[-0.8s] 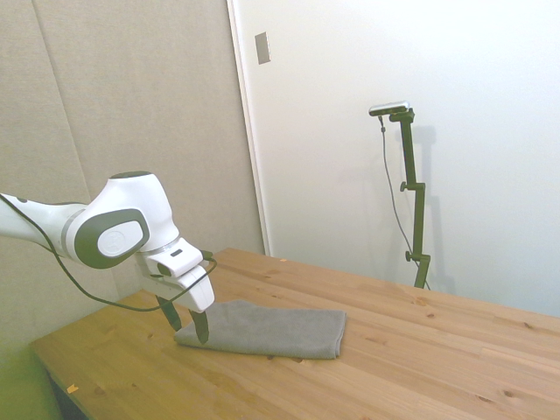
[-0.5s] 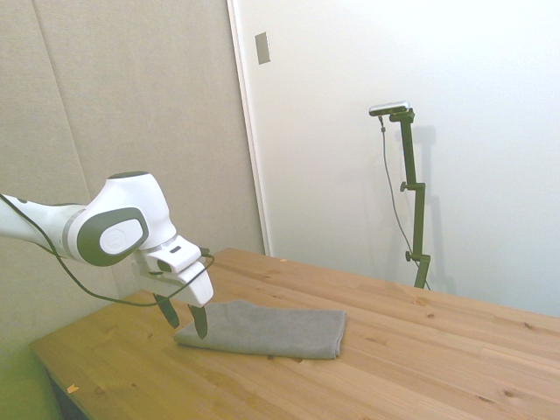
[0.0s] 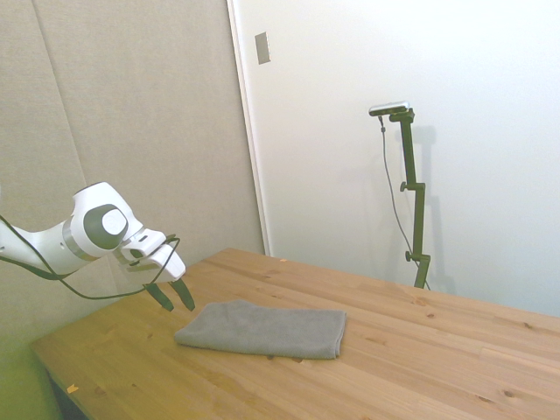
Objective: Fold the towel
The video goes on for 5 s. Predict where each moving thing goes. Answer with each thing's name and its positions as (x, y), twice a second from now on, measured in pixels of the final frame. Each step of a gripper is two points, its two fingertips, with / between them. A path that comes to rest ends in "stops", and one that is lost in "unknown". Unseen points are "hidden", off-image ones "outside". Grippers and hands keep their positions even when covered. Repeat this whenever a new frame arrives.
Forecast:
gray towel: (263, 330) (263, 330) (263, 330) (263, 330) (263, 330) (263, 330) (263, 330) (268, 326) (275, 319) (283, 312) (303, 319)
gripper: (193, 307)/(174, 307) (190, 316)/(171, 320) (193, 317)/(175, 323) (207, 315)/(191, 326) (208, 315)/(193, 327) (210, 316)/(195, 327) (204, 320)/(197, 325) (201, 315)/(199, 317) (226, 289)/(226, 289) (266, 265)/(265, 265) (314, 280)/(314, 280)

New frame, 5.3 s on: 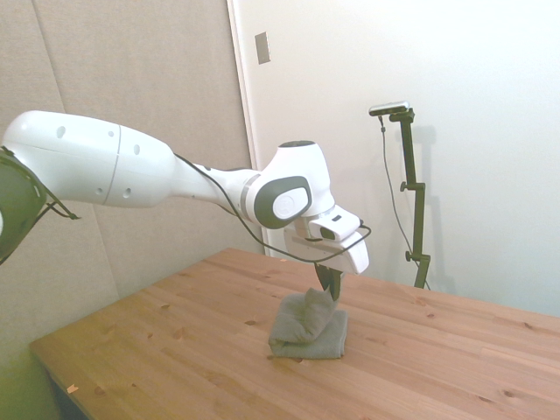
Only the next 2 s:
gripper: (335, 298)/(335, 298) (339, 300)/(339, 300) (337, 288)/(325, 283) (263, 288)/(240, 278) (191, 343)/(171, 328)

